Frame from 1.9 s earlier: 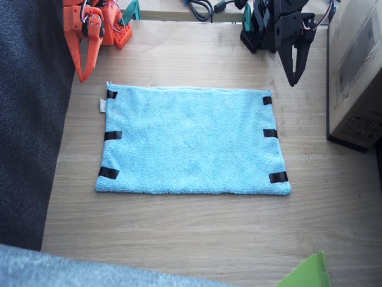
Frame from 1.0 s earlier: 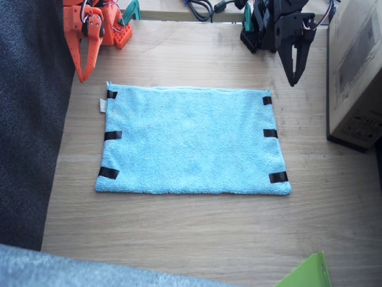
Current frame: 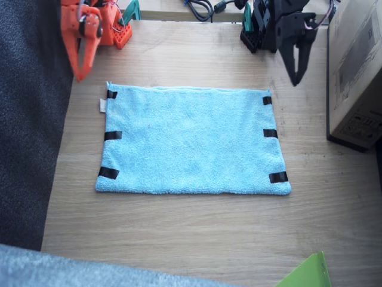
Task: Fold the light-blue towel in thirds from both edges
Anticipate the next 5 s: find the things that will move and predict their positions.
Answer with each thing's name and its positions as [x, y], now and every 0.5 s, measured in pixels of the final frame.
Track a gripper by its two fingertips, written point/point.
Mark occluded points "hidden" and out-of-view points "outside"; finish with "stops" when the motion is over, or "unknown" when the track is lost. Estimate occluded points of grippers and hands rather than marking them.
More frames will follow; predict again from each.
left gripper: [78, 82]/[81, 80] [81, 93]/[84, 91] [88, 115]/[91, 113] [100, 121]/[109, 119] [101, 118]/[112, 115] [99, 118]/[116, 114] [98, 117]/[115, 114] [99, 118]/[116, 114] [101, 120]/[118, 115] stops
right gripper: [294, 86]/[298, 84] [301, 99]/[304, 96] [300, 118]/[304, 116] [289, 119]/[299, 119] [280, 114]/[294, 114] [280, 113]/[295, 114] [280, 112]/[296, 112] [279, 109]/[294, 110] [277, 107]/[291, 108] [274, 108]/[287, 109] [270, 116]/[284, 118]

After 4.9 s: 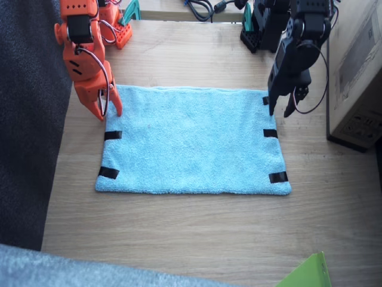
light-blue towel: [192, 141] [192, 141] [192, 141] [192, 141] [192, 141] [194, 141] [201, 142] [208, 142] [211, 141] stops
left gripper: [102, 121]/[119, 116] [102, 121]/[119, 116] [102, 121]/[119, 116] [105, 120]/[112, 117] [109, 116]/[115, 113] [116, 111]/[121, 107] [136, 104]/[141, 100] [159, 108]/[162, 104] [158, 111]/[165, 105] [141, 113]/[154, 104] [128, 115]/[145, 105]
right gripper: [271, 115]/[285, 117] [267, 118]/[283, 121] [265, 115]/[278, 117] [265, 115]/[270, 114] [265, 115]/[270, 114] [265, 116]/[270, 114] [264, 116]/[270, 115] [264, 116]/[270, 115] [263, 115]/[269, 114] [262, 113]/[268, 112] [256, 108]/[261, 107]

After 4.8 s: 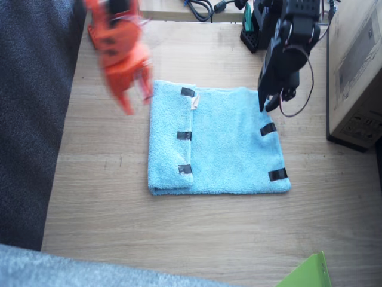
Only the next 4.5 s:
light-blue towel: [213, 141] [208, 141] [203, 142] [197, 141] [191, 139] stops
left gripper: [131, 114]/[147, 103] [125, 117]/[141, 106] [119, 120]/[135, 109] [121, 117]/[139, 107] [124, 115]/[142, 104] [105, 103]/[118, 95] [86, 90]/[93, 85] [71, 80]/[74, 77] [69, 77]/[72, 74] [67, 74]/[71, 72]
right gripper: [261, 112]/[267, 111] [247, 102]/[252, 102] [232, 92]/[237, 94] [214, 97]/[223, 106] [195, 102]/[209, 119] [233, 100]/[243, 110] [271, 98]/[277, 101] [301, 95]/[304, 92] [300, 89]/[303, 86] [299, 84]/[303, 81]

